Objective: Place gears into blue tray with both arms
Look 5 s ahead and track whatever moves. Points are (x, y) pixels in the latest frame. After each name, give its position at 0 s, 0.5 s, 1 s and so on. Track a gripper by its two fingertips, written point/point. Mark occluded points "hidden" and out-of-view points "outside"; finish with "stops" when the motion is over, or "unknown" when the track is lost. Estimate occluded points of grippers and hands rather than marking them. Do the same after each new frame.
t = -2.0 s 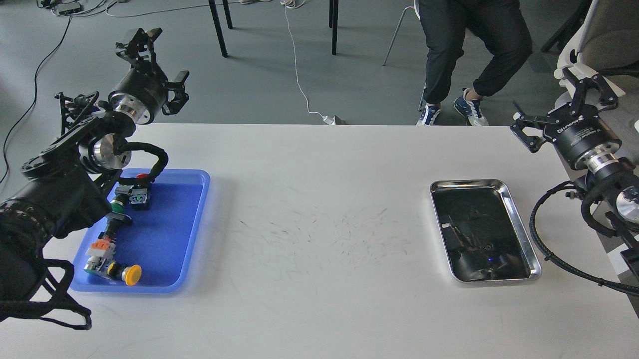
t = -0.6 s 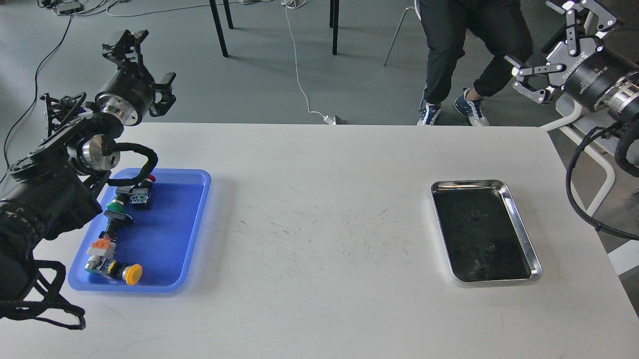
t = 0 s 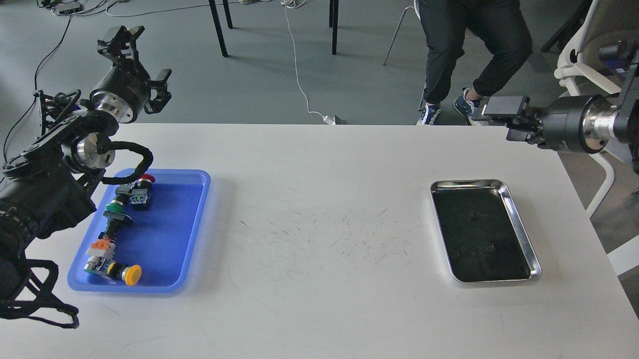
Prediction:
small black gear: (473, 214) (473, 214) hidden (469, 216) (469, 214) (405, 158) (263, 209) (267, 227) (274, 237) (279, 247) (284, 255)
robot's left gripper: (138, 32)/(165, 70) (123, 29)/(152, 68) (122, 32)/(151, 70) (121, 34)/(150, 72) (121, 34)/(150, 72) (120, 33)/(149, 71) (113, 32)/(143, 70) (111, 30)/(141, 69) stops
robot's right gripper: (475, 112)/(506, 132) (459, 202)/(494, 197) (461, 213)/(495, 208) (461, 220)/(485, 216) (472, 215)/(473, 215) (409, 161)/(410, 161) (264, 210)/(265, 210) (278, 224)/(280, 224) (277, 236)/(282, 237) (271, 245)/(288, 251) (250, 197)/(282, 214)

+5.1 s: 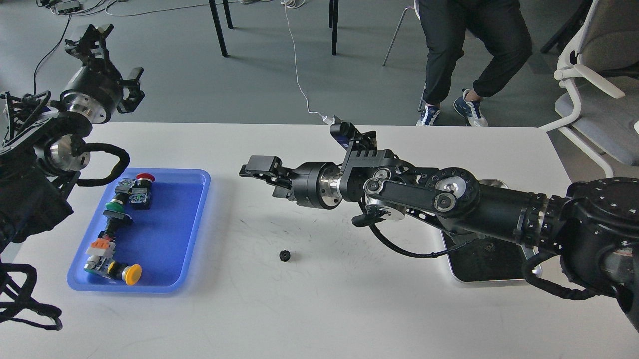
small black gear: (285, 256) (285, 256) (285, 256) (285, 256) (285, 256) (285, 256) (230, 218) (173, 180) (160, 210) (165, 217) (168, 220)
robot's left gripper: (106, 30)/(137, 68) (168, 17)/(185, 59) (271, 146)/(250, 157) (294, 246)/(272, 215) (303, 264)/(285, 239) (290, 261)/(287, 257) (277, 226)/(274, 222) (170, 178)/(167, 175) (161, 209)/(157, 208) (170, 217)/(157, 212) (172, 195)/(142, 186)
robot's right gripper: (242, 172)/(274, 193) (413, 41)/(408, 86) (587, 64)/(539, 96) (571, 81)/(523, 110) (562, 84)/(515, 113) (557, 86)/(511, 114) (546, 85)/(501, 114) stops

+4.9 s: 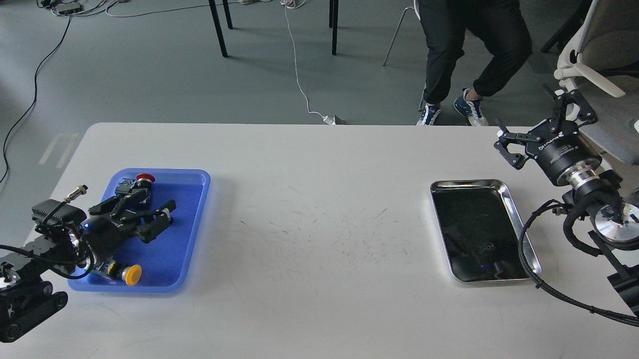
small black gear: (489, 246) (489, 246) (489, 246) (489, 246) (489, 246) (489, 246) (489, 246) hidden (478, 241) (434, 199) (307, 218)
robot's left gripper: (174, 209)/(145, 200) (174, 75)/(148, 82) (257, 50)/(251, 82) (244, 33)/(250, 74) (203, 49)/(219, 89) (193, 51)/(210, 90) (192, 49)/(208, 89) (189, 47)/(206, 87) (187, 45)/(204, 85) (185, 44)/(202, 84) (183, 40)/(201, 80)
robot's right gripper: (543, 86)/(499, 117) (561, 66)/(514, 101) (578, 53)/(532, 95) (585, 62)/(539, 109) (541, 155)/(567, 181) (511, 242)/(548, 247) (483, 236)/(519, 235) (468, 249)/(494, 246) (483, 250)/(484, 250) (450, 203)/(451, 203) (303, 223)/(303, 223)

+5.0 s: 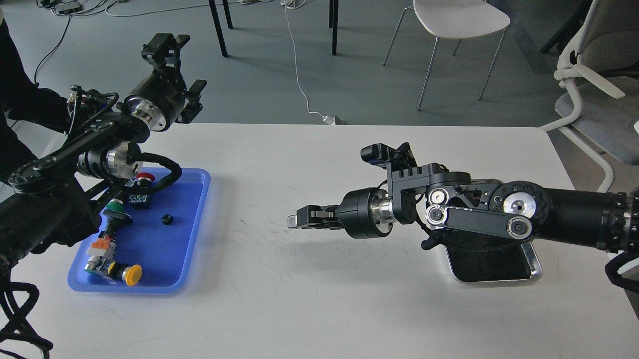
small black gear: (295, 220) (272, 225) (281, 226) (282, 236) (282, 245) (283, 250) stops
robot's left gripper: (183, 39)/(201, 80) (183, 38)/(201, 79) (182, 37)/(200, 78) (178, 36)/(197, 77) (177, 36)/(196, 77) (168, 33)/(186, 75) (171, 23)/(179, 67) (246, 166)/(218, 159) (299, 256)/(278, 222) (298, 260)/(283, 239) (289, 253)/(287, 250)
robot's right gripper: (294, 225)/(295, 225) (269, 230)/(270, 230) (281, 229)/(282, 229) (277, 246)/(284, 249) (272, 240)/(299, 253) (253, 164)/(278, 188) (488, 24)/(465, 69) (628, 68)/(581, 101) (595, 78)/(554, 111) (575, 100)/(537, 132) (572, 102)/(535, 134)

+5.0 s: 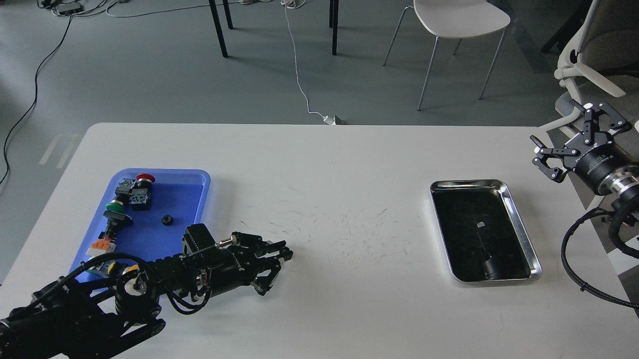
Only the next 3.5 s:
small black gear: (285, 250) (215, 192) (152, 235) (155, 241) (157, 247) stops
robot's left gripper: (289, 253)/(287, 250) (228, 197)/(225, 194) (155, 231)/(152, 229) (164, 243)/(150, 235) (163, 182)/(133, 169) (109, 30)/(118, 68) (128, 44)/(153, 83) (129, 49)/(158, 86)
robot's right gripper: (572, 102)/(534, 134) (563, 90)/(526, 125) (509, 106)/(480, 143) (508, 106)/(479, 144) (514, 89)/(481, 128) (510, 73)/(471, 111) (542, 83)/(498, 115) (538, 88)/(495, 119)

